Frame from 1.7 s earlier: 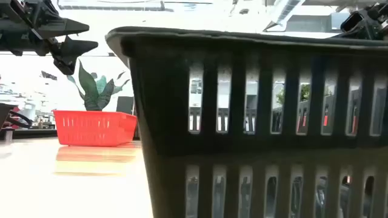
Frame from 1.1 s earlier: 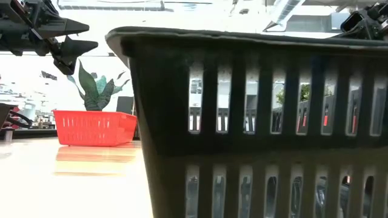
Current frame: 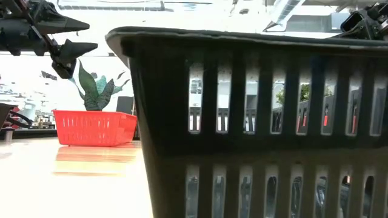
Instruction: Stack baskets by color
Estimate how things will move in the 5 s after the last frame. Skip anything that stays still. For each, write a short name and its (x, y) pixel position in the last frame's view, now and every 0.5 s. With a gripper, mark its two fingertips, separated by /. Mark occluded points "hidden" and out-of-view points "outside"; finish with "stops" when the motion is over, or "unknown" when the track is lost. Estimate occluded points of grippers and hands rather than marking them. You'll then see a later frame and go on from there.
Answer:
black slotted basket: (3, 118) (3, 118) (3, 118) (3, 118) (3, 118) (3, 118) (3, 118) (4, 120) (6, 122) (42, 88) (103, 30)
robot's left gripper: (97, 47)/(90, 30) (99, 53)/(96, 34) (100, 60)/(101, 43) (98, 17)/outside outside outside outside outside outside outside (100, 46)/(100, 46)
robot's right gripper: (319, 44)/(309, 54) (316, 46)/(307, 55) (311, 39)/(304, 51) (310, 37)/(304, 52) (309, 38)/(304, 53) (309, 39)/(304, 54) (309, 43)/(304, 58) stops

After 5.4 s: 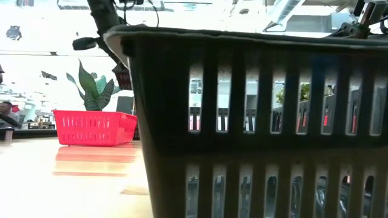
black slotted basket: (136, 74) (144, 87) (143, 99) (142, 111) (142, 113) (143, 119) (144, 120) (147, 128) stops
robot's left gripper: (125, 71)/(125, 71) (137, 89)/(137, 89) (125, 96)/(125, 96) (128, 100)/(128, 100) (127, 101)/(127, 101) (127, 108)/(127, 108) (129, 108)/(132, 107) (134, 104)/(143, 101) (153, 55)/(161, 45) (128, 30)/(141, 17) (103, 7)/outside

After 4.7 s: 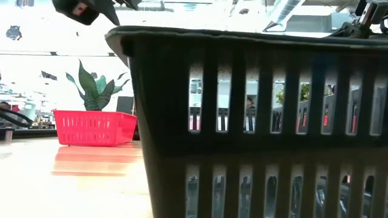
black slotted basket: (261, 124) (261, 124) (261, 124) (261, 124) (256, 124) (252, 123) (256, 115) (289, 73) (278, 28) (178, 40) (153, 74)
robot's left gripper: (119, 24)/(134, 10) outside (115, 8)/outside (129, 34)/(162, 15) (150, 98)/(185, 79) (158, 114)/(173, 107) (174, 111)/(174, 111) (214, 71)/(214, 71) (232, 11)/(232, 11) (161, 29)/(161, 29) (142, 60)/(142, 60)

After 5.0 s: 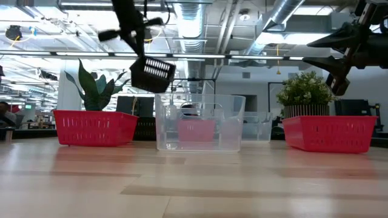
black slotted basket: (153, 74) (154, 99) (152, 102) (150, 105) (151, 107) (151, 112) (151, 116) (152, 116) (150, 125) stops
robot's left gripper: (142, 60)/(142, 60) (146, 85)/(146, 85) (139, 86)/(139, 86) (139, 90)/(139, 90) (140, 96)/(140, 96) (140, 96)/(140, 96) (138, 100)/(138, 100) (138, 100)/(140, 100) (138, 95)/(146, 93) (135, 106)/(136, 105) (140, 112)/(140, 112)

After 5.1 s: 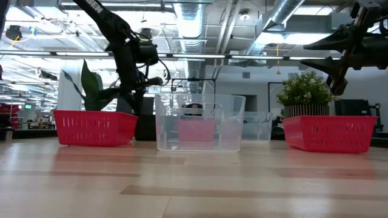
robot's left gripper: (139, 116)/(139, 116) (133, 122)/(133, 122) (145, 116)/(145, 116) (160, 106)/(160, 106) (166, 67)/(166, 67) (176, 27)/(176, 27) (177, 26)/(179, 20) (177, 27)/(179, 18) (176, 31)/(178, 22) (176, 33)/(179, 23) (180, 29)/(184, 19)
robot's right gripper: (306, 49)/(302, 63) (306, 49)/(302, 63) (306, 49)/(302, 63) (306, 49)/(302, 63) (304, 49)/(301, 64) (302, 40)/(301, 53) (301, 41)/(304, 49) (340, 91)/(349, 93) (345, 112)/(365, 112) (319, 114)/(334, 117) (328, 103)/(342, 105)

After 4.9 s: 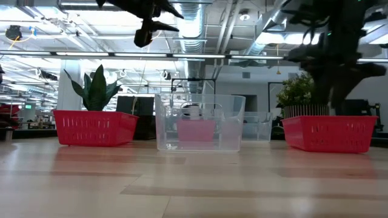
red slotted basket: (329, 134) (328, 134) (315, 134) (291, 133) (286, 133) (285, 132) (285, 129) (284, 126) (290, 110) (261, 82) (216, 74)
clear plastic bin: (199, 123) (199, 123) (199, 123) (199, 123) (199, 123) (199, 121) (199, 111) (198, 102) (182, 112) (170, 122) (170, 122)
robot's left gripper: (180, 31)/(183, 21) (171, 27)/(175, 15) (168, 8)/outside (189, 11)/outside (241, 41)/(250, 23) (254, 88)/(272, 77) (248, 123)/(266, 118) (245, 135)/(253, 133) (260, 122)/(260, 122) (253, 80)/(253, 80) (200, 72)/(200, 72)
robot's right gripper: (319, 105)/(332, 108) (363, 108)/(374, 108) (364, 131)/(375, 131) (317, 113)/(326, 117) (363, 88)/(373, 93) (378, 84)/outside stops

